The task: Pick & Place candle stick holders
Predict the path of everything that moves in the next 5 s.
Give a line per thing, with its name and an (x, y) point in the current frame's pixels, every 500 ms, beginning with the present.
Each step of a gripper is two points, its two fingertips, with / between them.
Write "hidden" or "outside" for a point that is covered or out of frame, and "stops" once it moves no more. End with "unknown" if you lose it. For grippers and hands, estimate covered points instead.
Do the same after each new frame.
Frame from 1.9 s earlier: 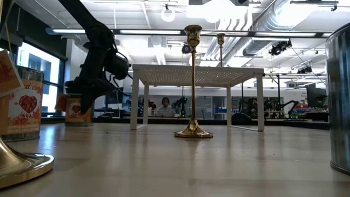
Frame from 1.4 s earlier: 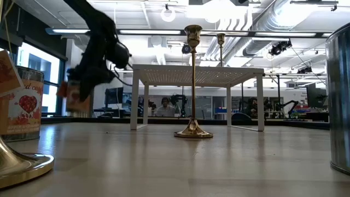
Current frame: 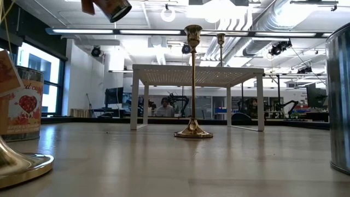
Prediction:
tin candle with orange heart label: (110, 2) (110, 2) (110, 2) (110, 2) (109, 2) (109, 2) (109, 2) (111, 3) (125, 5) (139, 5) (148, 4)
robot's left gripper: (106, 11)/outside (106, 11)/outside (106, 11)/outside (106, 11)/outside (106, 11)/(114, 0) (106, 11)/outside (106, 11)/outside (106, 11)/outside (125, 15)/(130, 1) (143, 5)/outside (148, 5)/outside

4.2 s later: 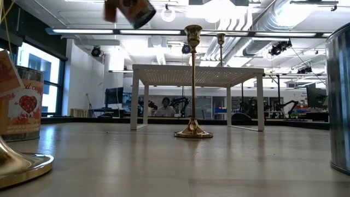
tin candle with orange heart label: (133, 7) (143, 5) (152, 3) (155, 1) (153, 0) (154, 0) (155, 0) (157, 0) stops
robot's left gripper: (131, 15)/(135, 1) (146, 1)/outside (150, 11)/outside (150, 8)/outside (148, 5)/outside (150, 4)/outside (150, 3)/outside (155, 1)/outside (154, 1)/outside (154, 2)/outside (154, 0)/outside
robot's right gripper: outside outside outside outside outside outside outside outside outside outside outside/(156, 0)

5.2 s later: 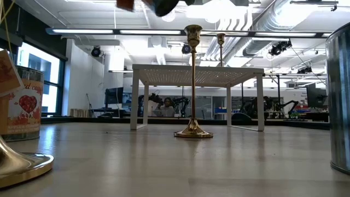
tin candle with orange heart label: (158, 0) (165, 2) (196, 0) (227, 0) (259, 0) (282, 2) (270, 10) (258, 19) (250, 34) (241, 46) (234, 53)
robot's right gripper: outside/(156, 0) outside/(163, 10) outside/(197, 4) outside/(238, 2) (254, 3)/(256, 12) outside outside/(266, 11) (260, 15)/(257, 25) (250, 35)/(249, 43) (240, 49)/(241, 57) (232, 58)/(234, 65)

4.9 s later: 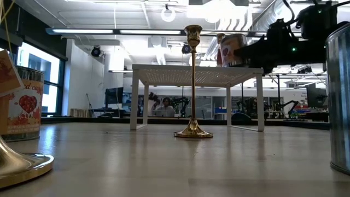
robot's left gripper: outside outside outside outside outside outside outside (145, 3)/outside (156, 1)/outside (153, 26)/(150, 1) (148, 21)/outside
robot's right gripper: (233, 55)/(235, 62) (231, 61)/(234, 67) (231, 64)/(234, 71) (233, 55)/(235, 64) (242, 54)/(244, 62) (254, 53)/(255, 63) (272, 30)/(260, 49) (286, 34)/(264, 53) (278, 26)/(260, 44) (242, 22)/(230, 39) (208, 30)/(204, 43)

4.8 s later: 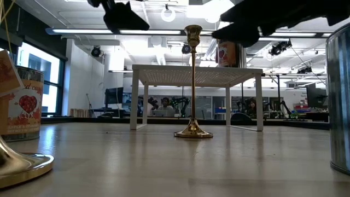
robot's left gripper: (149, 25)/outside (148, 17)/outside (147, 18)/outside (150, 24)/outside (154, 33)/(157, 15) (156, 36)/(161, 21) (157, 36)/(160, 19) (157, 36)/(160, 19) (157, 36)/(161, 18) (181, 50)/(191, 34) (185, 52)/(196, 36)
robot's right gripper: (218, 21)/(211, 37) (199, 22)/(196, 36) (195, 30)/(192, 44) (193, 32)/(191, 42) (193, 31)/(190, 40) (192, 33)/(191, 38) (192, 36)/(192, 37) (193, 35)/(193, 36) (194, 32)/(191, 38) stops

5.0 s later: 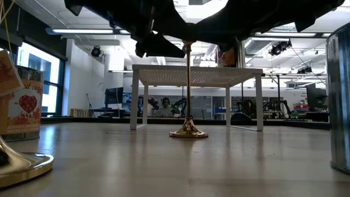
brass candlestick holder: (189, 81) (189, 77) (189, 72) (189, 62) (184, 32) (175, 12) (176, 10) (189, 36) (194, 52) (196, 54) (198, 54)
robot's left gripper: (185, 52)/(196, 36) (189, 46)/(194, 39) (190, 44)/(193, 39) (189, 24)/(191, 17) outside outside outside (187, 21)/(190, 17) (191, 30)/(194, 27) (196, 39)/(199, 36) (197, 44)/(197, 43)
robot's right gripper: (193, 31)/(190, 38) (192, 31)/(190, 37) (192, 30)/(190, 37) (194, 28)/(193, 31) (211, 3)/(211, 5) outside outside outside stops

